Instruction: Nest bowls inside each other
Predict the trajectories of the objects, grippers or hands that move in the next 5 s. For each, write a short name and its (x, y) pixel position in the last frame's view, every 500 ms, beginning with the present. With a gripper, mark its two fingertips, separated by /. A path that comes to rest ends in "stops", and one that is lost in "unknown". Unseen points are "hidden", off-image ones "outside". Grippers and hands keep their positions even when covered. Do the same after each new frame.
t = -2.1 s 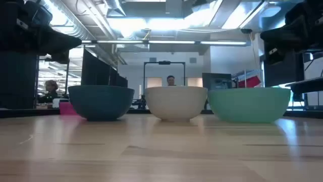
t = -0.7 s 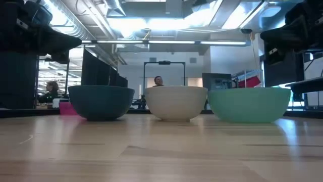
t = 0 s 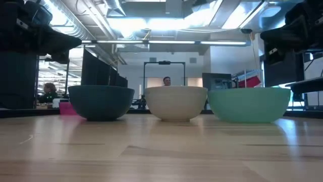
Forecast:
cream bowl: (176, 104) (176, 104) (176, 104) (176, 104) (176, 104) (176, 104) (176, 104) (176, 104) (177, 98) (178, 90) (178, 82)
robot's left gripper: (82, 43)/(82, 43) (82, 43)/(82, 43) (84, 44)/(84, 44) (84, 44)/(84, 44) (86, 42)/(86, 42) (89, 37)/(89, 37) (89, 36)/(89, 36) (89, 34)/(89, 34) (89, 35)/(89, 35) stops
robot's right gripper: (261, 34)/(261, 34) (254, 40)/(254, 40) (249, 44)/(249, 44) (249, 44)/(249, 44) (249, 43)/(249, 43) (245, 10)/(245, 10) outside (181, 42)/(183, 46) (183, 82)/(185, 85) (183, 102)/(185, 102) (182, 95)/(182, 95)

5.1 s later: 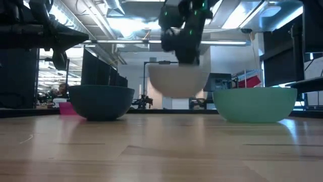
cream bowl: (179, 81) (231, 56) (214, 74) (197, 93) (183, 103) stops
large light green bowl: (254, 105) (254, 105) (228, 105) (203, 105) (186, 105) stops
dark blue bowl: (101, 103) (101, 103) (101, 103) (101, 103) (101, 103) (101, 103) (101, 103) (101, 103) (101, 103) (107, 95) (137, 54)
robot's left gripper: (89, 38)/(89, 38) (89, 38)/(89, 38) (89, 38)/(89, 38) (89, 39)/(89, 39) (89, 39)/(89, 39) (89, 34)/(89, 33) (94, 37)/(94, 32) (111, 74)/(113, 72) (114, 85)/(111, 85) (110, 103)/(106, 102) (136, 63)/(136, 63)
robot's right gripper: (180, 83)/(180, 83) (216, 70)/(216, 70) (242, 102)/(242, 102) (206, 103)/(206, 103) (183, 99)/(183, 99) (176, 71)/(178, 76) (175, 3)/(177, 12) outside outside outside (273, 7)/(273, 14)

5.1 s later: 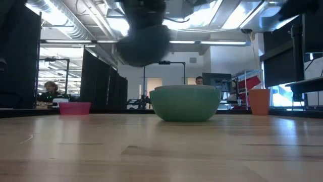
dark blue bowl: (143, 46) (157, 60) (170, 75) (180, 87) (179, 90) (180, 89) stops
robot's left gripper: (149, 60)/(149, 60) (178, 85)/(178, 85) (177, 95)/(179, 93) (176, 75)/(178, 71) (180, 79)/(181, 77) (193, 77)/(195, 75) (188, 35)/(190, 31) (156, 28)/(153, 23) (152, 21)/(148, 16) stops
robot's right gripper: (276, 14)/(276, 20) (288, 25)/(287, 32) (293, 25)/(292, 32) (297, 27)/(292, 36) (294, 27)/(288, 37) (296, 27)/(289, 37) (301, 10)/(290, 25) (309, 4)/(292, 24) outside outside outside

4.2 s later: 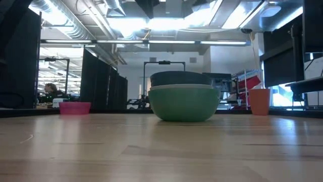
smaller teal green bowl: hidden hidden hidden hidden hidden (270, 43) (194, 51) (179, 77) (181, 82) (181, 82) (181, 85)
robot's left gripper: (152, 20)/(148, 15) (152, 19)/(148, 15) (152, 19)/(148, 15) (152, 19)/(148, 15) (152, 19)/(148, 15) (150, 10)/(146, 4) outside stops
robot's right gripper: outside outside outside outside outside (241, 67)/(241, 67) (184, 60)/(184, 60) (185, 89)/(185, 89) (181, 75)/(182, 80) (177, 76)/(178, 80) (179, 83)/(180, 86)

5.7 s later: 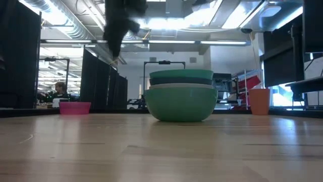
small pink bowl: (75, 108) (75, 108) (75, 108) (82, 105) (116, 73) (158, 50) (176, 56) (182, 74) hidden hidden hidden
robot's left gripper: (114, 60)/(116, 59) (98, 82)/(103, 83) (82, 98)/(87, 99) (88, 107)/(90, 107) (124, 73)/(124, 73) (165, 40)/(165, 40) (182, 56)/(182, 56) (182, 79)/(182, 79) (182, 82)/(183, 81) (174, 67)/(174, 65) (176, 33)/(177, 30)
robot's right gripper: outside outside outside outside outside (300, 4)/(299, 11) (302, 7)/(300, 15) (304, 6)/(301, 15) (306, 5)/(302, 15) (305, 2)/(300, 13) outside/(285, 1)

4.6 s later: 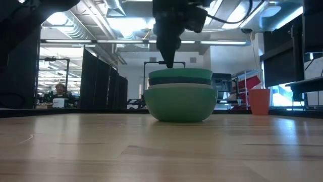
orange cup: (259, 102) (259, 102) (259, 102) (259, 102) (259, 102) (256, 101) (242, 97) (237, 86) (233, 83) (233, 89) (236, 96)
robot's left gripper: (174, 61)/(174, 59) (176, 25)/(178, 22) (155, 9)/(156, 6) outside outside stops
robot's right gripper: outside/(299, 11) outside/(276, 9) (236, 54)/(238, 54) (240, 78)/(246, 76) (244, 87)/(250, 86) (249, 98)/(252, 98) (238, 92)/(238, 92) (237, 77)/(237, 77) (235, 72)/(235, 72) (243, 85)/(243, 85) (237, 84)/(237, 84)

